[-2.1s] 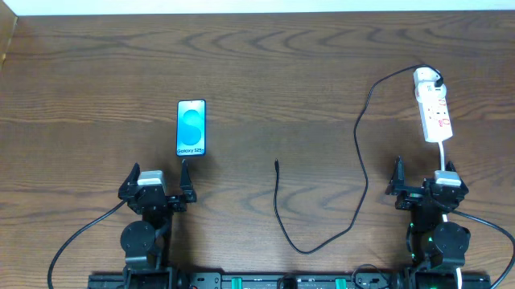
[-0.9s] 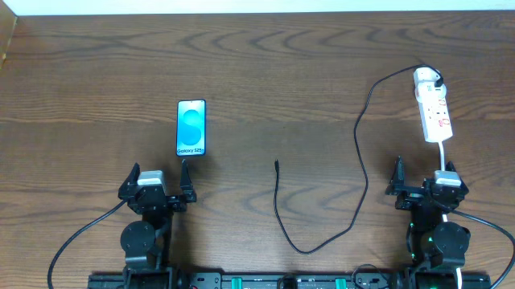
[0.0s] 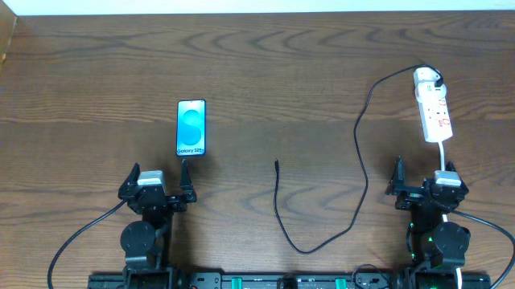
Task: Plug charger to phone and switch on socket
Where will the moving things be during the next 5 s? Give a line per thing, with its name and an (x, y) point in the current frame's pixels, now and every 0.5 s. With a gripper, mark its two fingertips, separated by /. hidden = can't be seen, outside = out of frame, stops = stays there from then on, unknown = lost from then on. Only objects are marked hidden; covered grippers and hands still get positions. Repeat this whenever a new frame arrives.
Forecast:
robot's left gripper: (92, 177)/(136, 154) (92, 177)/(136, 154) (92, 177)/(136, 154) (93, 174)/(137, 153) (65, 141)/(117, 120) (57, 66)/(112, 54) (99, 45)/(146, 44) (117, 55)/(152, 56) (118, 64)/(159, 65) (137, 86)/(173, 89) (138, 86)/(174, 90)

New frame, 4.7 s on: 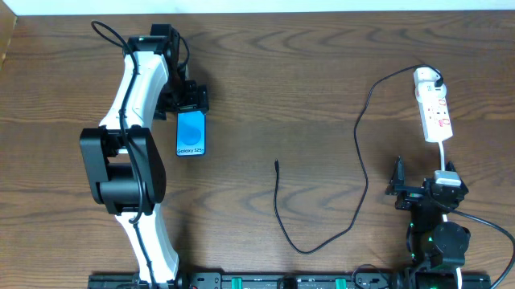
robot's left gripper: (137, 83)/(172, 86) (140, 91)/(175, 96) (144, 97)/(178, 101) (146, 95)/(180, 99) (148, 99)/(181, 103) (147, 102)/(180, 107) (147, 101)/(180, 106) (147, 101)/(180, 106) (147, 101)/(180, 107) (150, 101)/(178, 106) (152, 101)/(176, 106)

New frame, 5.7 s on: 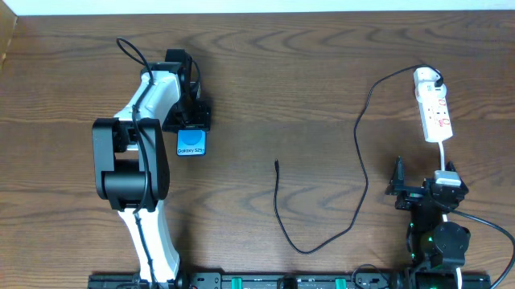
blue Galaxy smartphone: (192, 128) (192, 128) (192, 128) (192, 128) (192, 128) (190, 122) (195, 118) (223, 114) (245, 106) (254, 102) (255, 99)
robot's left gripper: (152, 101)/(176, 106) (152, 101)/(176, 106) (152, 101)/(176, 106) (152, 101)/(176, 106) (152, 101)/(176, 105) (148, 94)/(174, 98) (151, 88)/(177, 93) (186, 88)/(210, 88) (220, 91)/(237, 82) (233, 95)/(243, 77) (236, 97)/(244, 75)

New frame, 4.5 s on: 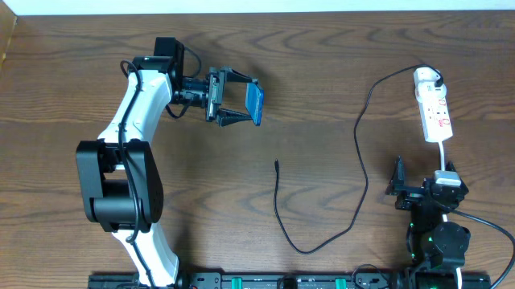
blue Galaxy smartphone: (254, 102) (255, 99) (256, 98) (256, 98) (256, 97) (256, 98) (256, 99) (255, 100) (254, 99) (252, 97) (244, 94)
robot's left gripper: (233, 95)/(243, 77) (236, 97)/(244, 75) (237, 97)/(245, 75) (238, 97)/(245, 75) (238, 97)/(245, 75) (237, 96)/(245, 75) (237, 96)/(246, 76) (234, 96)/(243, 76) (231, 89)/(242, 71) (229, 84)/(240, 66) (215, 69)/(228, 51)
robot's right gripper: (399, 159)/(446, 163) (399, 159)/(446, 163) (399, 159)/(446, 163) (399, 159)/(446, 163) (399, 159)/(446, 163) (399, 159)/(446, 163) (404, 159)/(452, 163) (402, 158)/(451, 160) (401, 150)/(441, 154) (391, 128)/(426, 135) (358, 90)/(381, 95)

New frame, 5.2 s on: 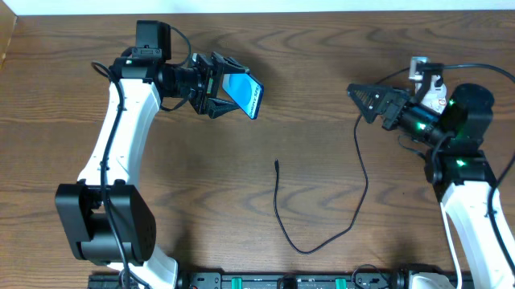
blue Galaxy smartphone: (241, 92) (260, 96) (278, 100) (291, 104) (303, 107) (305, 108) (306, 108) (306, 108) (322, 99) (318, 91) (308, 88)
robot's left gripper: (209, 65)/(223, 46) (226, 62)/(242, 42) (242, 58)/(259, 38) (257, 60)/(273, 39) (270, 59)/(287, 38) (273, 60)/(290, 39) (273, 60)/(289, 39) (272, 60)/(289, 39) (263, 57)/(286, 30) (246, 42)/(270, 15) (241, 25)/outside
robot's right gripper: (347, 89)/(363, 89) (315, 105)/(330, 105) (295, 109)/(315, 109) (294, 104)/(315, 108) (293, 105)/(314, 110) (297, 106)/(313, 110) (297, 110)/(306, 112) (302, 111)/(302, 111) (322, 103)/(322, 103) (315, 90)/(315, 90) (308, 95)/(308, 95)

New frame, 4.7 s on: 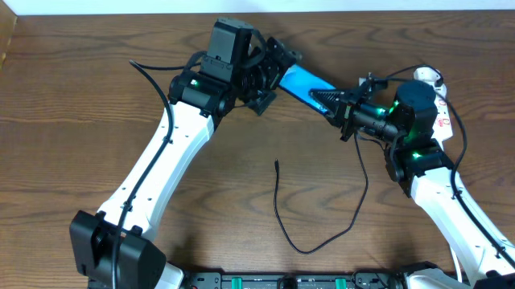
blue Galaxy smartphone: (310, 89) (307, 88) (307, 87) (309, 85) (310, 85) (311, 84) (294, 82) (251, 77) (208, 72) stops
robot's left gripper: (244, 32)/(267, 3) (240, 24)/outside (245, 21)/outside (250, 20)/(254, 3) (260, 20)/(263, 9) (261, 15)/(261, 13) (245, 13)/(246, 11) (198, 8)/(199, 8) (177, 15)/(178, 15) stops
robot's right gripper: (310, 95)/(310, 95) (308, 91)/(308, 91) (307, 91)/(307, 91) (308, 88)/(308, 88) (309, 87)/(309, 87) (308, 86)/(308, 87) (314, 66)/(301, 105) (310, 88)/(311, 112) (277, 127)/(295, 142) (267, 148)/(300, 154) (262, 164)/(297, 170)

